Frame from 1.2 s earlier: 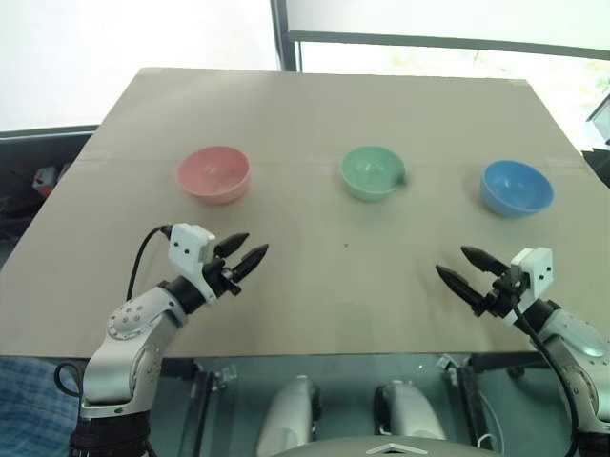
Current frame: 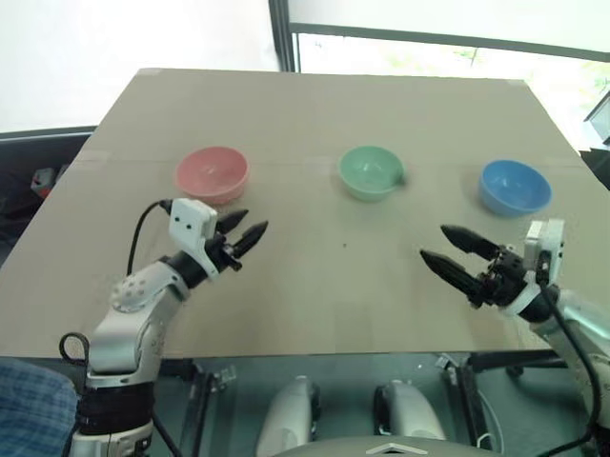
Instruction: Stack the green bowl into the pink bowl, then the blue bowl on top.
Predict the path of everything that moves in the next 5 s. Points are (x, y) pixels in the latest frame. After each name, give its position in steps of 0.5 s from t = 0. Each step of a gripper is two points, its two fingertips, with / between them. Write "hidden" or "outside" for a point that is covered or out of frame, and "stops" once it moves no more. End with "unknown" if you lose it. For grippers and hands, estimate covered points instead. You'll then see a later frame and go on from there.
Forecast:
pink bowl: (213, 175) (213, 175) (212, 174) (207, 170) (292, 180) (333, 217) (342, 243) stops
green bowl: (372, 173) (372, 173) (372, 173) (372, 173) (372, 173) (372, 173) (372, 173) (369, 173) (366, 172) (357, 167) (346, 160)
left gripper: (249, 209)/(268, 221) (220, 193)/(242, 199) (220, 189)/(239, 189) (228, 186)/(239, 191) (297, 207)/(302, 213) (333, 226)/(330, 252) (342, 222)/(340, 269) (280, 198)/(295, 240) (216, 186)/(244, 216) (221, 195)/(247, 226) (230, 196)/(253, 229)
right gripper: (440, 226)/(420, 250) (440, 200)/(420, 230) (446, 193)/(425, 222) (448, 194)/(426, 223) (449, 193)/(427, 221) (449, 193)/(426, 221) (448, 195)/(425, 222) (411, 183)/(393, 212) (367, 171)/(353, 202) (352, 176)/(340, 203) (342, 182)/(332, 201)

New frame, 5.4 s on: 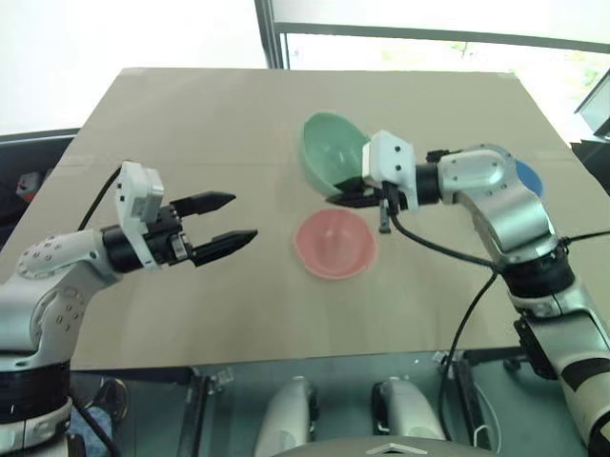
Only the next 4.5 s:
green bowl: (337, 155) (341, 224) (341, 240) stops
blue bowl: (510, 185) (510, 185) (510, 185) (510, 185) (510, 185) (494, 174) (423, 174) (358, 205) (346, 233) (346, 233)
left gripper: (236, 196)/(257, 231) (263, 184)/(276, 222) (273, 180)/(282, 219) (309, 164)/(318, 207) (314, 163)/(325, 205) (306, 169)/(318, 209) (283, 185)/(297, 222) (257, 198)/(270, 232) (250, 200)/(265, 233) (237, 205)/(261, 235)
right gripper: (335, 186)/(325, 200) (329, 240)/(328, 258) (385, 186)/(374, 229) (485, 185)/(465, 221) (498, 189)/(484, 217) (475, 194)/(467, 201) (412, 203)/(402, 213) (355, 219)/(346, 242) (356, 205)/(350, 243) (454, 201)/(442, 233)

